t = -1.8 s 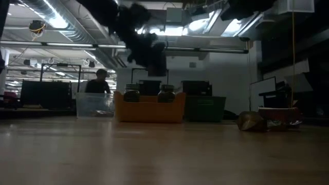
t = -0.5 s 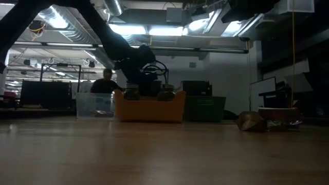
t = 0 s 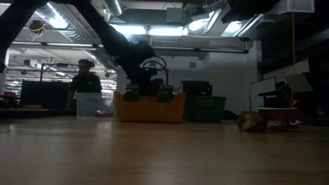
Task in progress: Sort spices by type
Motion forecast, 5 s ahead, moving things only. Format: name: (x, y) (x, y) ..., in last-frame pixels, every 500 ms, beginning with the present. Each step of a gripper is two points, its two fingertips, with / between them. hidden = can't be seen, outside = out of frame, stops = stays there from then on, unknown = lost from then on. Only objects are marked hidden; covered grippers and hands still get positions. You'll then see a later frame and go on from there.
plastic bag of brown spice: (266, 122) (266, 122) (266, 122) (266, 122) (266, 122) (265, 121) (244, 116) (219, 98) (216, 85) (215, 85) (223, 82)
robot's left gripper: (150, 103)/(158, 104) (154, 84)/(162, 82) (170, 67)/(176, 64) (174, 65)/(178, 63) (173, 66)/(177, 64) (173, 67)/(177, 64) (175, 62)/(178, 59) (161, 36)/(163, 26) (159, 26)/(167, 8) (186, 55)/(201, 43) (184, 67)/(193, 62)
robot's right gripper: (227, 19)/(224, 21) (236, 26)/(232, 29) (265, 25)/(255, 34) (305, 96)/(285, 96) (313, 134)/(292, 127) (303, 136)/(292, 132) (280, 127)/(280, 127) (225, 81)/(225, 81) (208, 64)/(208, 64) (206, 70)/(206, 70) (213, 67)/(213, 67)

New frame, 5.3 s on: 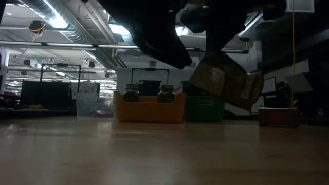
plastic bag of brown spice: (228, 81) (218, 68) (210, 63) (193, 62) (159, 50) (129, 45) (117, 64) (105, 84) (95, 99) stops
robot's left gripper: (184, 65)/(190, 62) (187, 65)/(191, 59) (192, 61)/(192, 56) (188, 62)/(188, 62) (150, 50)/(150, 50) (124, 41)/(124, 41) (94, 67)/(94, 67) (93, 82)/(93, 82) (91, 96)/(91, 96) (89, 97)/(89, 98) (90, 90)/(90, 91)
robot's right gripper: (210, 58)/(210, 58) (196, 42)/(196, 42) (193, 38)/(193, 38) (191, 35)/(186, 33) (198, 37)/(191, 32) (231, 35)/(225, 36) (244, 55)/(238, 56) (249, 74)/(243, 73) (249, 75)/(247, 75) (250, 75)/(247, 76) (262, 79)/(258, 79)

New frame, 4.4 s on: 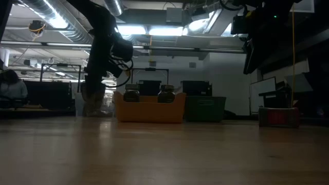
red smoked paprika tin: (279, 118) (279, 118) (279, 118) (279, 118) (279, 118) (279, 118) (282, 118) (285, 119) (288, 120) (288, 120) (284, 119)
robot's left gripper: (90, 97)/(90, 98) (87, 92)/(86, 93) (103, 81)/(103, 82) (115, 72)/(115, 73) (139, 66)/(140, 66) (151, 59)/(154, 59) (153, 58)/(155, 57) (157, 53)/(160, 52) (196, 38)/(199, 34) (248, 65)/(252, 64) (254, 85)/(257, 85)
robot's right gripper: (249, 75)/(247, 76) (258, 78)/(255, 79) (276, 94)/(273, 94) (279, 103)/(278, 102) (269, 100)/(269, 97) (263, 106)/(263, 102) (263, 112)/(264, 108) (260, 110)/(259, 110) (265, 84)/(262, 84) (317, 100)/(313, 97) (319, 124)/(316, 120)

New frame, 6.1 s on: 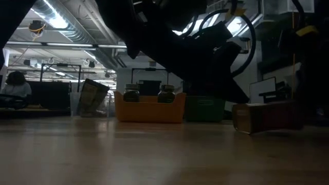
red smoked paprika tin: (268, 117) (261, 116) (258, 119) (252, 118) (241, 113) (230, 108) (222, 106) (215, 107) (212, 107) stops
robot's left gripper: (243, 109)/(244, 109) (242, 111)/(243, 111) (242, 112)/(244, 112) (238, 87)/(240, 87) (222, 104)/(223, 104) (202, 118)/(204, 118) (187, 131)/(188, 132) (186, 88)/(187, 88) (202, 64)/(202, 64) (222, 50)/(218, 50) (221, 58)/(213, 57)
robot's right gripper: (290, 113)/(289, 113) (279, 106)/(279, 106) (265, 91)/(264, 93) (279, 106)/(279, 106) (281, 124)/(281, 123) (256, 110)/(257, 110) (233, 88)/(235, 88) (238, 68)/(238, 68) (252, 49)/(250, 51) (262, 45)/(258, 49) (266, 45)/(262, 50)

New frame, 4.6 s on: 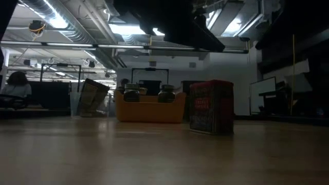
red smoked paprika tin: (212, 107) (212, 107) (212, 107) (213, 107) (213, 107) (213, 107) (213, 107) (208, 106) (203, 107) (203, 84) (203, 60)
robot's left gripper: (222, 49)/(217, 48) (218, 65)/(208, 64) (217, 80)/(204, 84) (219, 82)/(207, 90) (217, 84)/(206, 92) (218, 83)/(207, 92) (219, 80)/(210, 91) (209, 91)/(200, 96) (208, 94)/(195, 98) (207, 101)/(197, 105) (216, 67)/(213, 65)
robot's right gripper: (263, 45)/(259, 49) (267, 45)/(262, 51) (266, 39)/(262, 47) (242, 79)/(244, 82) (224, 97)/(225, 97) (224, 96)/(224, 97) (225, 97)/(225, 98) (223, 94)/(223, 96) (219, 89)/(218, 91) (218, 66)/(216, 70) (254, 16)/(248, 23)

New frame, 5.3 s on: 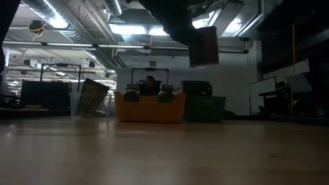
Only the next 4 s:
red smoked paprika tin: (203, 46) (171, 60) (146, 78) (137, 91) hidden hidden hidden hidden hidden
robot's left gripper: (202, 50)/(203, 48) (169, 60)/(173, 59) (140, 76)/(146, 75) (133, 90)/(140, 90) (132, 99)/(139, 100) stops
robot's right gripper: (264, 22)/(260, 29) (277, 53)/(271, 60) (283, 60)/(276, 68) (284, 62)/(276, 70) (286, 62)/(277, 70) (288, 62)/(279, 70) (302, 52)/(286, 59) (295, 38)/(280, 45) (278, 47)/(268, 52)

